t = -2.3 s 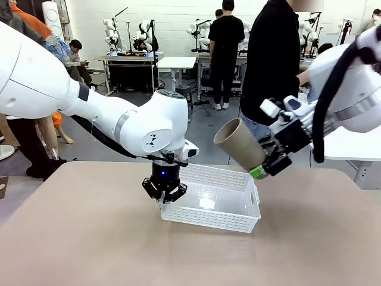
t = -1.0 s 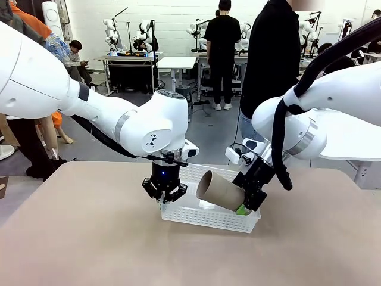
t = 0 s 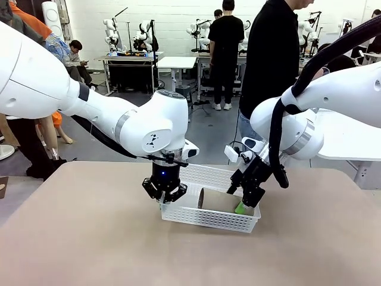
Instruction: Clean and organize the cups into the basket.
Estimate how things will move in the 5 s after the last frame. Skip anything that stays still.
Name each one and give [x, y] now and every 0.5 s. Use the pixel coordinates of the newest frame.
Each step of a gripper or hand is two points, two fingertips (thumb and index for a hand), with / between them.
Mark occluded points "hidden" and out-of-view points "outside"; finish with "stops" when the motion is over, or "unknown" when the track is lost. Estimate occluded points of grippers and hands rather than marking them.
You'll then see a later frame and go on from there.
brown cup: hidden [310, 74] [313, 69] [311, 71] [313, 88] [324, 119] [309, 180] [307, 203] stops
blue cloth: [318, 88] [321, 87] [321, 90] [316, 92] [322, 92] [323, 97] [323, 102] [323, 101] [319, 95] [305, 88] [303, 86]
hand on the left: outside [323, 64]/[329, 68] [334, 62]/[342, 68] [330, 62]/[337, 67] [325, 76]/[332, 80] [332, 108]/[337, 119] [322, 156]/[312, 170] [325, 160]/[316, 174] [349, 98]/[356, 102] [321, 70]/[327, 74] [317, 65]/[322, 69]
hand on the right: outside outside outside outside outside [326, 83]/[332, 81] [327, 84]/[333, 85] [325, 83]/[331, 84] [321, 76]/[327, 76] [307, 65]/[313, 66] [305, 63]/[311, 64]
robot's right gripper: [228, 197]/[236, 212] [250, 154]/[263, 176] [362, 152]/outside [373, 167]/outside [369, 170]/[380, 192] [370, 169]/outside [370, 169]/outside [370, 169]/outside [368, 172]/outside [347, 196]/[359, 217] [331, 198]/[342, 218]

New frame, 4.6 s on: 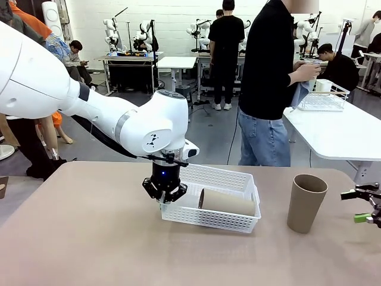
brown cup: [307, 203] [307, 203] [307, 203] [305, 203] [303, 203] [305, 203] [308, 202] [319, 163] [328, 145] [310, 140] [271, 140]
blue cloth: [302, 86] [303, 86] [312, 87] [317, 90] [314, 88] [316, 84] [324, 77] [321, 75] [321, 77] stops
hand on the left: [316, 65]/[321, 68] [317, 65]/[322, 69] [323, 64]/[328, 68] [326, 66]/[330, 71] [321, 62]/[323, 66] [317, 58]/[321, 62] [316, 55]/[321, 58] [313, 60]/[318, 61] [314, 60]/[319, 62] [318, 63]/[327, 64] [317, 63]/[327, 64]
robot's right gripper: [342, 198]/[354, 218] [329, 198]/[340, 217] [315, 199]/[325, 216] [305, 199]/[316, 217] [295, 201]/[307, 219] [287, 211]/[301, 228] [293, 207]/[305, 221] [304, 160]/[314, 175] [311, 154]/[319, 169] [308, 154]/[316, 169] [264, 143]/[265, 155]

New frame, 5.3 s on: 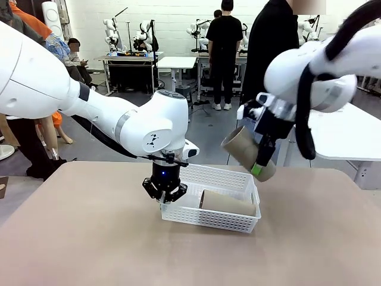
brown cup: [248, 154] [238, 165] [230, 174] [228, 176] [226, 181] [226, 183] stops
mint green cup: hidden hidden hidden hidden hidden hidden hidden [325, 89] [316, 124] [308, 177] [304, 198]
blue cloth: hidden hidden [324, 92] hidden [316, 81] [316, 85] [317, 89] [316, 91] [317, 93] [317, 96] [316, 97]
hand on the left: outside outside outside outside [321, 59]/[326, 61] [325, 57]/[331, 61] [330, 56]/[337, 61] [336, 69]/[344, 75] [326, 106]/[329, 121] [317, 152]/[307, 169] [326, 157]/[326, 160]
hand on the right: outside outside outside outside outside outside outside [317, 71]/[323, 71] [319, 75]/[324, 77] [320, 79]/[325, 83] [320, 79]/[325, 84]
robot's right gripper: [256, 162]/[254, 172] [242, 172]/[241, 181] [240, 182]/[242, 192] [234, 180]/[237, 190] [232, 180]/[237, 193] [230, 173]/[235, 186] [275, 131]/[280, 151] [339, 166]/[348, 193] [357, 181]/[366, 203] [353, 179]/[363, 202] [353, 179]/[363, 202]

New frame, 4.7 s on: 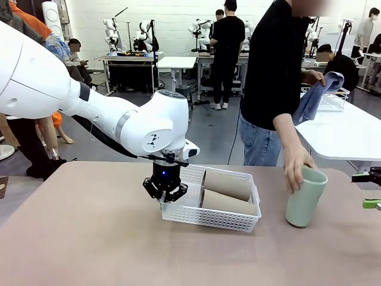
mint green cup: [305, 197] [303, 198] [303, 198] [303, 198] [304, 198] [303, 198] [299, 198] [291, 197] [293, 186] [305, 163] [315, 149]
blue cloth: [316, 98] [316, 95] [306, 83] [303, 81] [301, 82] [309, 90] [318, 92] [328, 84] [336, 93] [342, 115] [341, 118]
hand on the left: [316, 169]/[299, 184] [333, 150]/[344, 145] [318, 80]/[323, 82] [315, 66]/[319, 70] [314, 67]/[318, 71] [325, 67]/[328, 71] [337, 72]/[340, 75] [352, 71]/[355, 75] [363, 61]/[367, 64] outside [358, 123]/[365, 127]
hand on the right: [320, 80]/[325, 85] [320, 78]/[325, 83] [308, 66]/[313, 68] [305, 64]/[310, 66] [304, 66]/[309, 67] [313, 65]/[319, 67] [323, 60]/[329, 60] [327, 54]/[334, 52] [332, 67]/[339, 64] [345, 83]/[352, 82] outside
robot's right gripper: [353, 179]/[363, 202] [353, 179]/[363, 202] [353, 179]/[363, 202] [344, 182]/[355, 204] [310, 198]/[320, 216] [310, 198]/[320, 216] [290, 197]/[301, 214] [274, 203]/[283, 214] [277, 202]/[284, 210] [290, 160]/[303, 176] [294, 157]/[308, 172]

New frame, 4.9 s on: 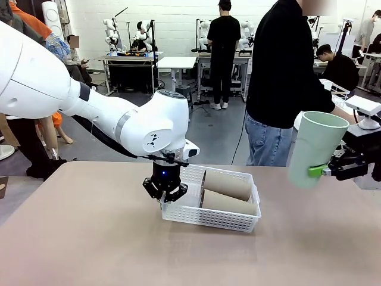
mint green cup: [316, 149] [311, 150] [260, 132] [250, 147] [241, 161] [235, 172] [232, 180] [230, 184] stops
blue cloth: [341, 118] [342, 119] [351, 127] [354, 128] stops
hand on the left: [360, 122]/[366, 127] [354, 124]/[361, 130] [357, 131]/[361, 137] [351, 127]/[354, 133] [346, 123]/[348, 129] [334, 122]/[335, 129] [318, 123]/[317, 132] [306, 130]/[305, 138] [296, 141]/[297, 145] [285, 150]/[290, 153] [281, 156]/[288, 159]
hand on the right: outside outside outside outside [356, 124]/[362, 122] [353, 123]/[361, 121] [349, 121]/[360, 121] outside outside outside outside
robot's right gripper: [294, 156]/[308, 171] [289, 157]/[301, 173] [263, 148]/[265, 158] [250, 169]/[250, 174] [245, 172]/[244, 180] [241, 175]/[241, 187] [240, 181]/[241, 195] [239, 178]/[242, 194] [257, 132]/[265, 153] outside [378, 175]/outside

